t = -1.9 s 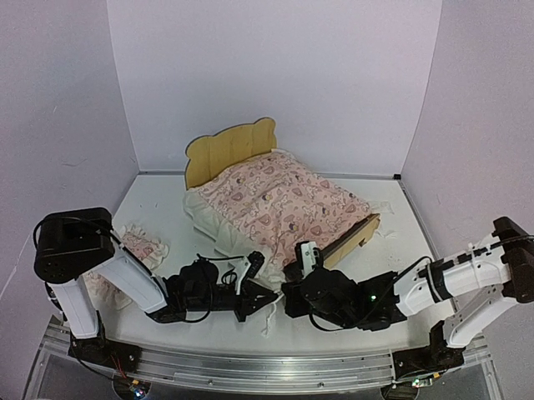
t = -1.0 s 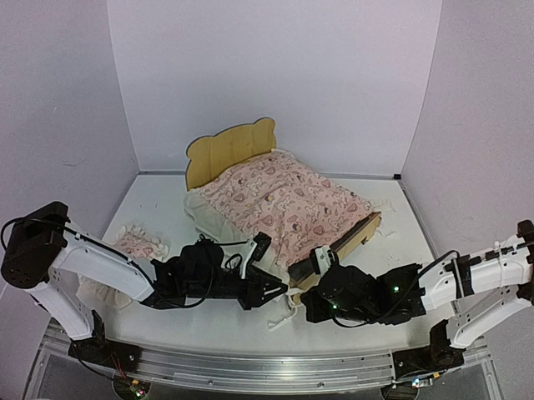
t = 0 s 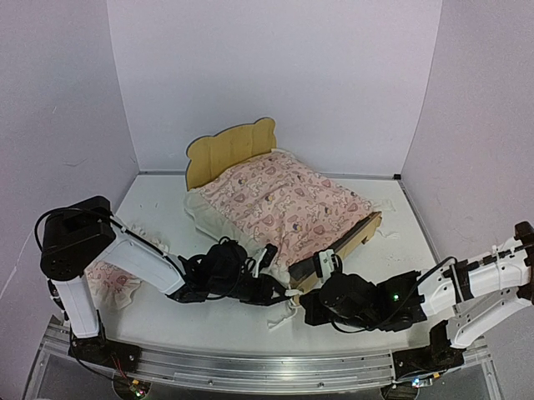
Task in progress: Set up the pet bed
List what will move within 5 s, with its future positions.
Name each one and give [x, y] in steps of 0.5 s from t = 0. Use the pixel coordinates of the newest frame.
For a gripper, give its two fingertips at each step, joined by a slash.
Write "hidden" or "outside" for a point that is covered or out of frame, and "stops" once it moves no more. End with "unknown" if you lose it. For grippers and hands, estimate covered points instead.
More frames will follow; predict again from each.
robot's left gripper: [286, 296]/[290, 295] [286, 288]/[289, 288] [288, 285]/[291, 284] [288, 282]/[291, 280] [291, 282]/[295, 280] [295, 286]/[296, 285] [285, 285]/[285, 285] [280, 285]/[280, 285] [280, 282]/[280, 282] [279, 281]/[280, 281] [250, 279]/[254, 282]
robot's right gripper: [301, 300]/[302, 300] [302, 300]/[302, 300] [302, 300]/[302, 299] [300, 301]/[301, 301] [302, 298]/[302, 298] [303, 294]/[304, 294] [293, 289]/[293, 289] [293, 282]/[293, 282] [282, 289]/[282, 289] [269, 293]/[269, 293] [270, 291]/[270, 291]

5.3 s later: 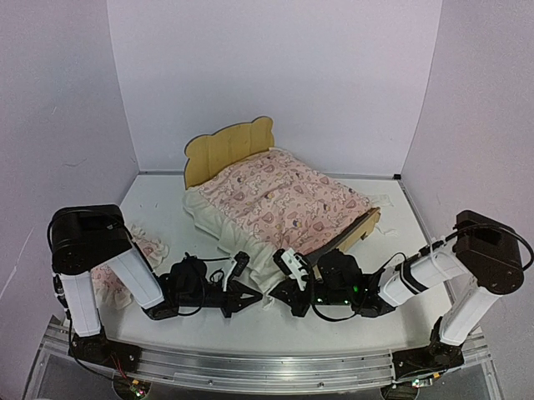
robot's left gripper: [261, 296]/[261, 296] [268, 289]/[269, 290] [269, 288]/[271, 295] [274, 291]/[274, 299] [275, 290]/[275, 290] [273, 287]/[273, 287] [271, 281]/[271, 281] [273, 279]/[273, 279] [273, 279]/[273, 279] [270, 278]/[271, 278] [263, 263]/[263, 263]
robot's right gripper: [270, 291]/[270, 291] [271, 293]/[271, 293] [273, 297]/[273, 297] [273, 298]/[273, 298] [273, 297]/[273, 297] [268, 302]/[281, 294] [270, 315]/[281, 308] [269, 306]/[280, 299] [268, 301]/[275, 296] [275, 299]/[275, 299] [287, 310]/[287, 310]

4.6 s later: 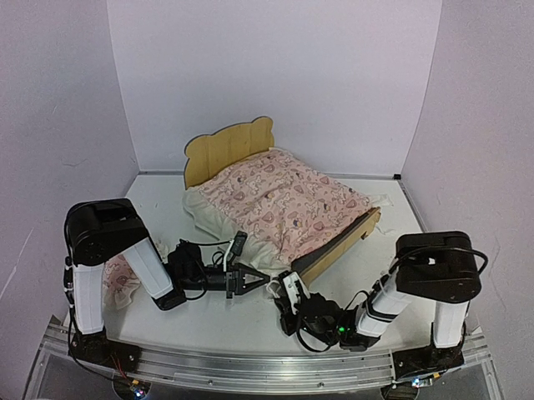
pink mattress with white frill and ties: [276, 210] [275, 208] [276, 207] [276, 207] [276, 208] [276, 212] [276, 212] [276, 212] [276, 215] [276, 219] [274, 221]
robot's left gripper: [269, 278]/[269, 278] [264, 262]/[264, 262] [285, 241]/[285, 241] [286, 239]/[286, 239] [280, 250]/[280, 250] [261, 289]/[266, 298] [267, 275]/[279, 297] [268, 278]/[277, 296] [282, 302]/[282, 303] [272, 311]/[276, 324] [216, 244]/[229, 256]
robot's right gripper: [276, 300]/[277, 300] [288, 311]/[288, 310] [295, 316]/[295, 316] [292, 340]/[293, 340] [309, 347]/[309, 346] [298, 314]/[317, 297] [337, 199]/[365, 196] [317, 236]/[327, 223] [320, 207]/[336, 195] [364, 193]/[388, 196] [327, 176]/[348, 182]

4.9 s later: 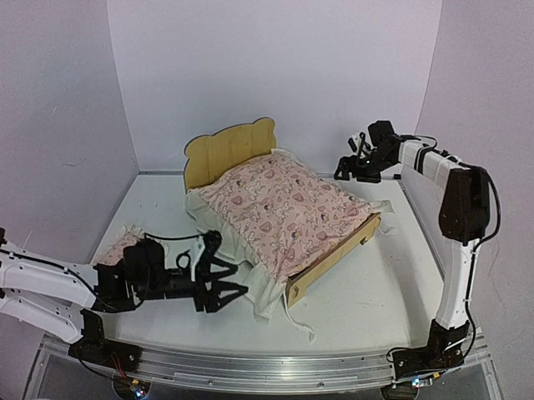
wooden pet bed frame: [275, 209] [267, 210] [249, 210] [229, 208] [219, 207] stops
pink mattress with white frill and ties: [276, 221] [267, 221] [249, 220] [227, 216] [216, 213] stops
small pink frilled pillow: [124, 266] [124, 266] [124, 266] [115, 266] [101, 228] [130, 160] [179, 133] [201, 138] [207, 143] [200, 150] [197, 156]
robot's left gripper: [237, 269]/[247, 289] [146, 211]/[164, 199] [121, 258]/[138, 236] [118, 264]/[129, 253] [107, 250]/[107, 249] [134, 147]/[135, 146] [191, 138]/[192, 138] [209, 135]/[210, 135] [218, 149]/[218, 149] [211, 155]/[212, 155] [199, 157]/[210, 157]
robot's right gripper: [336, 177]/[358, 180] [310, 170]/[324, 181] [282, 181]/[294, 191] [292, 170]/[304, 182] [312, 164]/[327, 173] [323, 177]/[340, 185] [336, 181]/[356, 187] [338, 191]/[359, 197] stops

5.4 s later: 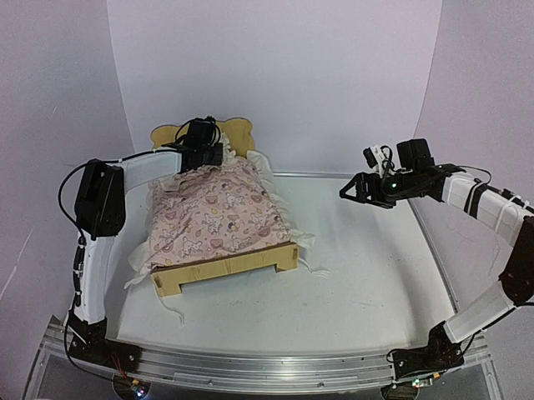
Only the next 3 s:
robot's left gripper: [206, 153]/[220, 154] [195, 155]/[213, 155] [159, 163]/[172, 151] [174, 165]/[184, 155] [171, 163]/[184, 153] [89, 104]/[114, 97] unknown
robot's right gripper: [341, 194]/[362, 199] [341, 195]/[362, 200] [340, 196]/[361, 201] [343, 194]/[363, 199] [345, 194]/[366, 199] [399, 177]/[428, 182] unknown

